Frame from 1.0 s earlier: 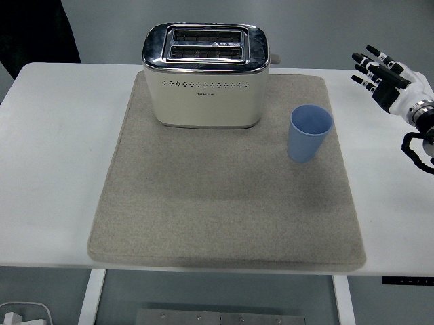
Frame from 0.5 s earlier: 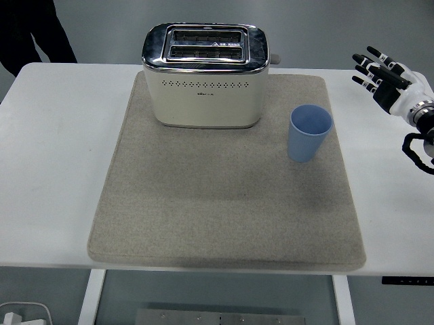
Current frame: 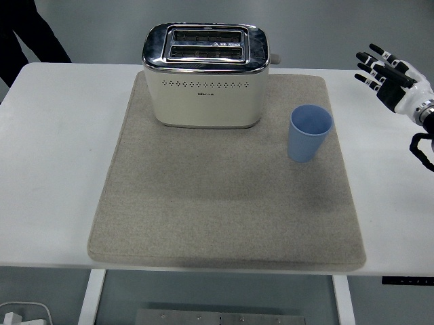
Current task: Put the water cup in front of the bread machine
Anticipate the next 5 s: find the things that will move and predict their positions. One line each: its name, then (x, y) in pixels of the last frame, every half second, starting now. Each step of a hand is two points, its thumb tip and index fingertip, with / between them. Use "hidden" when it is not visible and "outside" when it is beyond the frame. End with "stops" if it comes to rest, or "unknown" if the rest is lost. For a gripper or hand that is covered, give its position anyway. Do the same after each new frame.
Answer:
blue plastic cup: (309, 132) (309, 132) (309, 132) (309, 132) (309, 132) (309, 132) (307, 132) (303, 130) (294, 128) (265, 129) (219, 130)
black and white robot hand: (374, 67)/(370, 45) (392, 72)/(389, 43) (361, 111)/(375, 80) (344, 140)/(355, 99) (320, 152)/(331, 109) (304, 150)/(316, 108) (292, 148)/(304, 108) (287, 147)/(303, 112) (279, 141)/(295, 108) (250, 144)/(265, 108) (205, 147)/(219, 109)

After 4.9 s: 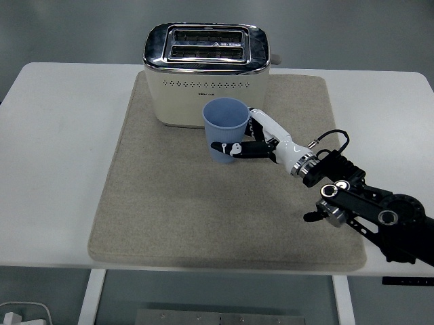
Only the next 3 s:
blue plastic cup: (225, 129) (204, 134) (204, 137) (205, 138) (209, 136) (214, 137) (214, 137)
black and white robot hand: (211, 145)/(226, 108) (191, 151)/(203, 112) (190, 153)/(199, 109) (192, 154)/(198, 106) (208, 150)/(212, 104) (258, 152)/(262, 104) (331, 121)/(346, 82)

